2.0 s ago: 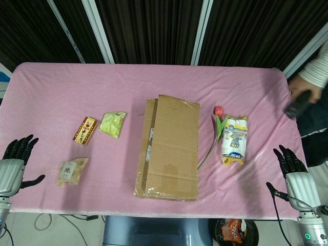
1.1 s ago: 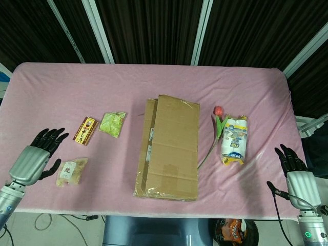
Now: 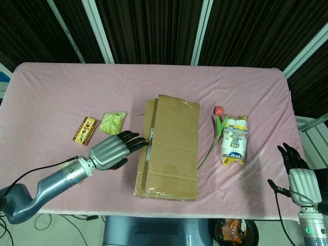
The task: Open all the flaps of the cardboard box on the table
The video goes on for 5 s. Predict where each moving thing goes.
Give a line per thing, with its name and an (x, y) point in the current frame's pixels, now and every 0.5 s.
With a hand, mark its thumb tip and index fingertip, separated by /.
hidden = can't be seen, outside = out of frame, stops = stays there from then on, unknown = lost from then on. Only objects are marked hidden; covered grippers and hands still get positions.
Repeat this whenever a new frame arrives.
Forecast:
left robot hand: (127, 159)/(148, 143) (140, 156)/(161, 141) (157, 147)/(179, 133) (189, 144)/(215, 127) (193, 146)/(217, 128) (137, 138)/(159, 111) (77, 148)/(82, 116) (57, 156)/(55, 125) (54, 158)/(50, 128) stops
right robot hand: (269, 180)/(278, 146) (268, 180)/(278, 146) (268, 180)/(278, 146) (268, 179)/(280, 146) (269, 179)/(280, 146) (267, 180)/(278, 145) (256, 174)/(267, 138) (219, 159)/(228, 120) (180, 152)/(189, 115) (169, 149)/(177, 114) (172, 147)/(181, 113)

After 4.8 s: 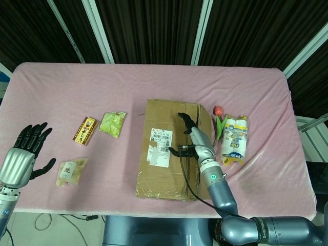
left robot hand: (55, 159)/(51, 129) (55, 159)/(51, 129) (54, 158)/(50, 128) (54, 159)/(51, 128) (54, 158)/(50, 128) (54, 158)/(50, 128) (54, 159)/(51, 128) (54, 159)/(51, 128) (57, 161)/(54, 128) (73, 158)/(75, 125) (115, 144)/(129, 122)
right robot hand: (169, 148)/(178, 113) (175, 145)/(186, 112) (168, 151)/(178, 117) (158, 142)/(171, 107) (146, 147)/(157, 108) (130, 154)/(138, 111) (114, 168)/(117, 122) (120, 170)/(121, 124) (183, 159)/(189, 115) (249, 158)/(261, 120) (268, 161)/(284, 124)

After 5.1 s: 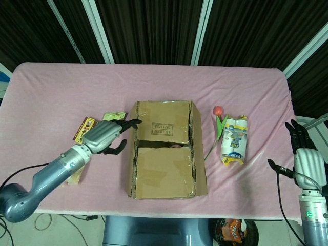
left robot hand: (126, 140)/(142, 121) (155, 141)/(170, 127) (159, 147)/(174, 136) (164, 149)/(180, 136) (168, 156)/(189, 145) (170, 181)/(192, 170) (162, 196)/(185, 186) (148, 188)/(164, 156) (92, 164)/(93, 128) (52, 159)/(44, 125) (47, 160)/(37, 126)
right robot hand: (269, 160)/(285, 123) (270, 159)/(289, 122) (270, 158)/(290, 121) (269, 159)/(288, 121) (268, 159)/(287, 122) (268, 159)/(288, 121) (268, 159)/(288, 121) (268, 160)/(287, 122) (260, 158)/(276, 119) (229, 156)/(236, 114) (177, 160)/(173, 132)

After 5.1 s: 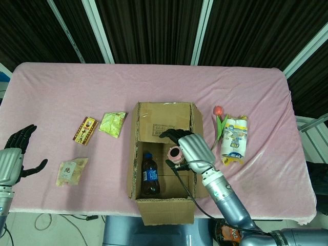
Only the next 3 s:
right robot hand: (167, 161)/(160, 136) (157, 172)/(152, 148) (159, 175)/(153, 153) (160, 169)/(155, 149) (158, 149)/(159, 124) (163, 121)/(162, 90) (166, 105)/(166, 69)

